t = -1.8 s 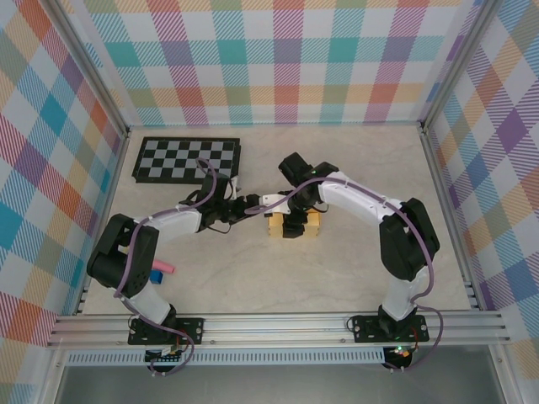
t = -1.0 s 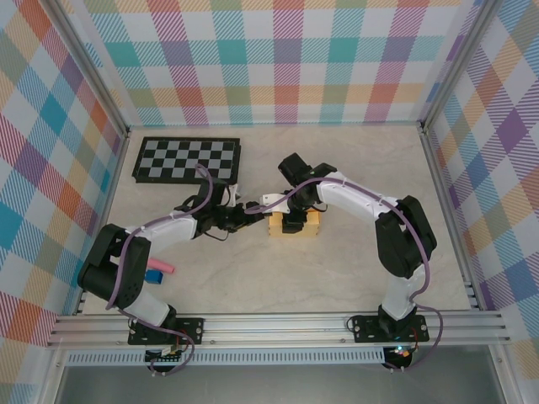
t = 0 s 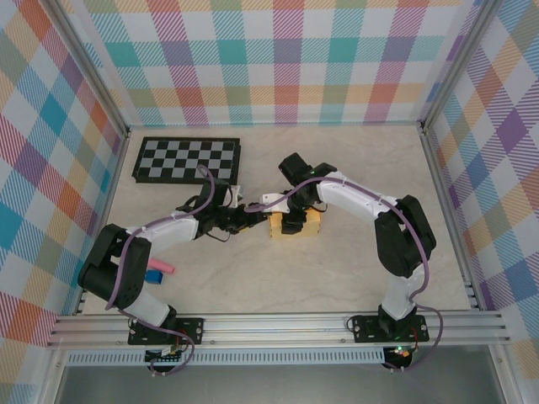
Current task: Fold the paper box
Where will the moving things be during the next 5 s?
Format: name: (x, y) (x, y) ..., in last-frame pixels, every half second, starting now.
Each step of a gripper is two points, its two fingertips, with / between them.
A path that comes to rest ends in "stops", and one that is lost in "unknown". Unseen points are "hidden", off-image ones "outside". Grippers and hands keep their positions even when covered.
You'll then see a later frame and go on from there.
yellow paper box: (295, 221) (295, 222) (297, 223) (297, 223) (297, 222) (298, 222) (301, 221) (304, 219) (306, 214) (304, 201) (298, 199)
robot's left gripper: (254, 224)/(268, 218) (255, 222)/(269, 216) (256, 224)/(270, 218) (253, 221)/(269, 222) (255, 217)/(270, 237) (276, 220)/(286, 242) (283, 209)/(290, 230) (288, 221)/(289, 228) (286, 219)/(287, 229) (283, 197)/(288, 205) (282, 195)/(288, 203)
robot's right gripper: (282, 230)/(280, 212) (282, 230)/(280, 209) (285, 237)/(282, 214) (284, 234)/(282, 211) (286, 233)/(283, 212) (289, 228)/(287, 216) (295, 225)/(293, 212) (296, 231)/(294, 215) (298, 225)/(302, 200) (303, 210)/(312, 216) (284, 183)/(291, 188)

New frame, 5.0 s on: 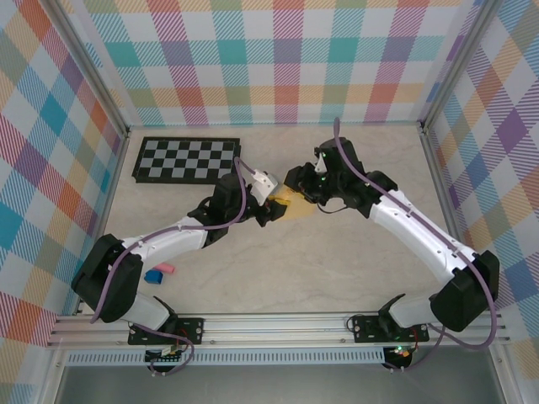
yellow paper box: (298, 199) (297, 204) (299, 199) (300, 201) (301, 202) (301, 203) (301, 205) (301, 206) stops
robot's right gripper: (284, 183)/(291, 188) (285, 183)/(290, 187) (288, 190)/(295, 194) (287, 183)/(293, 188) (288, 184)/(291, 186) (292, 184)/(292, 184) (292, 186)/(292, 186) (292, 190)/(292, 190) (292, 192)/(292, 192) stops

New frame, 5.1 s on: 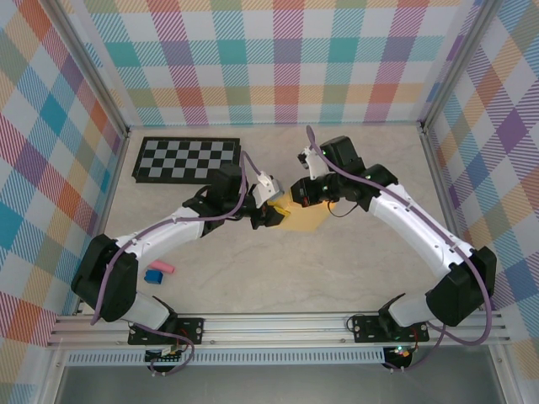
yellow paper box: (303, 210) (303, 214) (302, 211) (302, 207) (304, 200) (304, 206) (307, 206) (311, 206) (312, 200) (313, 196) (313, 196)
robot's left gripper: (286, 205)/(288, 214) (287, 207)/(290, 215) (287, 203)/(291, 211) (289, 198)/(294, 205) (290, 194)/(295, 201) (291, 200)/(295, 207) (291, 198)/(295, 205) (295, 195)/(298, 202) (294, 193)/(298, 200) stops
robot's right gripper: (290, 195)/(290, 195) (291, 199)/(291, 199) (290, 196)/(290, 196) (290, 194)/(293, 194) (303, 198)/(317, 189) (318, 216)/(323, 182) (314, 214)/(315, 186) (316, 210)/(318, 192) (323, 210)/(334, 181) (357, 170)/(366, 172) (350, 176)/(356, 181)

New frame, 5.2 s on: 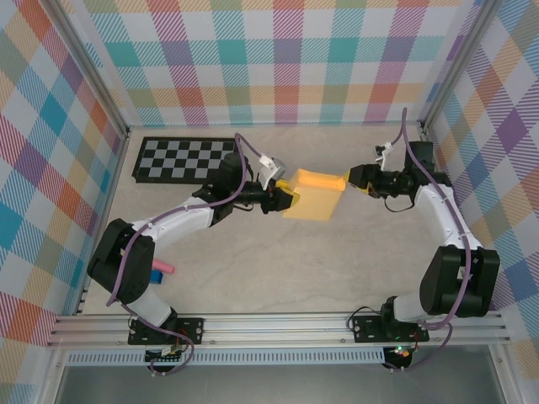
yellow paper box: (313, 195) (313, 195) (313, 194) (311, 194) (311, 198) (310, 204) (311, 207) (312, 207) (311, 203) stops
robot's right gripper: (344, 178)/(351, 183) (341, 180)/(344, 182) (340, 187)/(341, 187) (338, 190)/(344, 192) (338, 206)/(352, 181) (341, 217)/(346, 189) (339, 217)/(343, 198) (339, 217)/(342, 202) (332, 222)/(339, 196) (305, 203)/(310, 173) (294, 206)/(296, 179)

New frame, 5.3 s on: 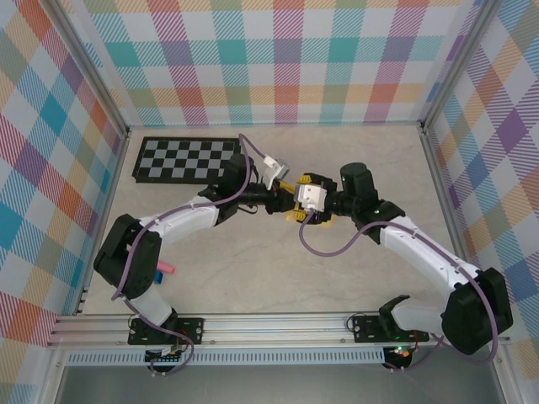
yellow paper box: (310, 204) (313, 201) (312, 203) (311, 206) (312, 199) (313, 192) (312, 189) (310, 185) (308, 186) (307, 210) (304, 225)
robot's left gripper: (297, 192)/(301, 197) (300, 190)/(304, 195) (299, 191)/(303, 196) (298, 192)/(302, 198) (297, 186)/(301, 192) (292, 180)/(297, 185) (292, 183)/(297, 188) (291, 186)/(295, 191) (288, 174)/(293, 179) (299, 219)/(297, 229) (287, 218)/(282, 248)
robot's right gripper: (293, 212)/(297, 185) (302, 216)/(309, 186) (303, 218)/(306, 188) (301, 219)/(303, 190) (326, 212)/(337, 184) (331, 219)/(340, 192) (339, 205)/(352, 178) (329, 215)/(336, 190) (324, 228)/(337, 201) (352, 161)/(378, 166) (355, 193)/(380, 205)

